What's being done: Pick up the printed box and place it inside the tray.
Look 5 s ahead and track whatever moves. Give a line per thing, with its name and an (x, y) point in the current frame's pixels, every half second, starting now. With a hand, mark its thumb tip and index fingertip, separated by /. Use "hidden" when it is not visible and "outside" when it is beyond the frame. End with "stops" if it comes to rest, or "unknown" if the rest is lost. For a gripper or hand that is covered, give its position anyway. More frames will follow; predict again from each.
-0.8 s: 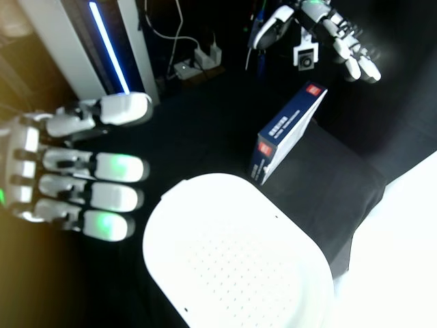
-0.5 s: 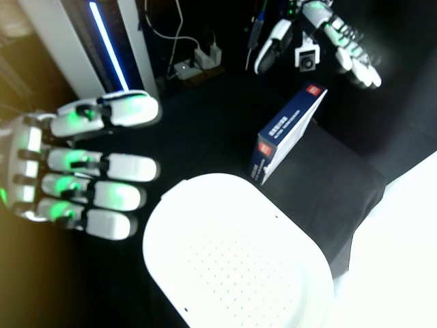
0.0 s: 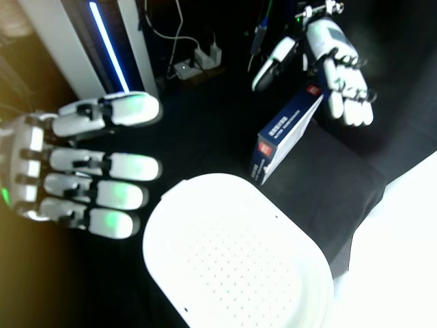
printed calculator box: (287, 133) (285, 133) (283, 133) (293, 123) (302, 110) (270, 114) (250, 109) (229, 112) (225, 112) (226, 111) (217, 129)
left robot hand: (144, 98)/(158, 107) (145, 99)/(160, 109) (146, 100)/(162, 110) (148, 98)/(166, 108) (156, 93)/(182, 101) (180, 85)/(231, 90) (188, 85)/(261, 100) (193, 102)/(263, 125) (195, 107)/(259, 127) (191, 105)/(251, 122) (181, 114)/(238, 135)
right robot hand: (255, 88)/(336, 116) (266, 93)/(317, 124) (277, 98)/(298, 131) (291, 87)/(305, 117) (299, 68)/(317, 96) (276, 63)/(283, 102) (261, 61)/(265, 104) (243, 67)/(246, 115) (222, 58)/(267, 107) (206, 45)/(295, 76) (209, 34)/(311, 48)

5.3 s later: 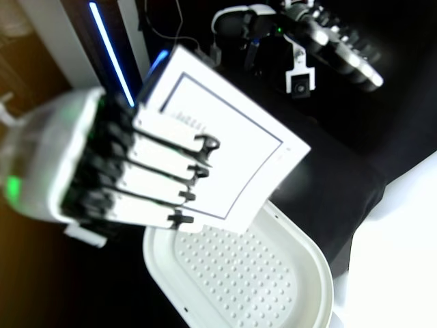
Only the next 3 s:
printed calculator box: (210, 147) (214, 178) (219, 208) (239, 228) (262, 249) (256, 267) (249, 271)
left robot hand: (174, 126)/(230, 150) (186, 147)/(257, 173) (198, 168)/(284, 197) (207, 177)/(301, 206) (210, 169)/(303, 196) (209, 160)/(303, 177) (196, 130)/(295, 133)
right robot hand: (214, 29)/(318, 44) (212, 24)/(309, 37) (210, 20)/(300, 29) (209, 19)/(293, 28) (210, 22)/(293, 34) (212, 25)/(297, 37) (220, 24)/(310, 37)

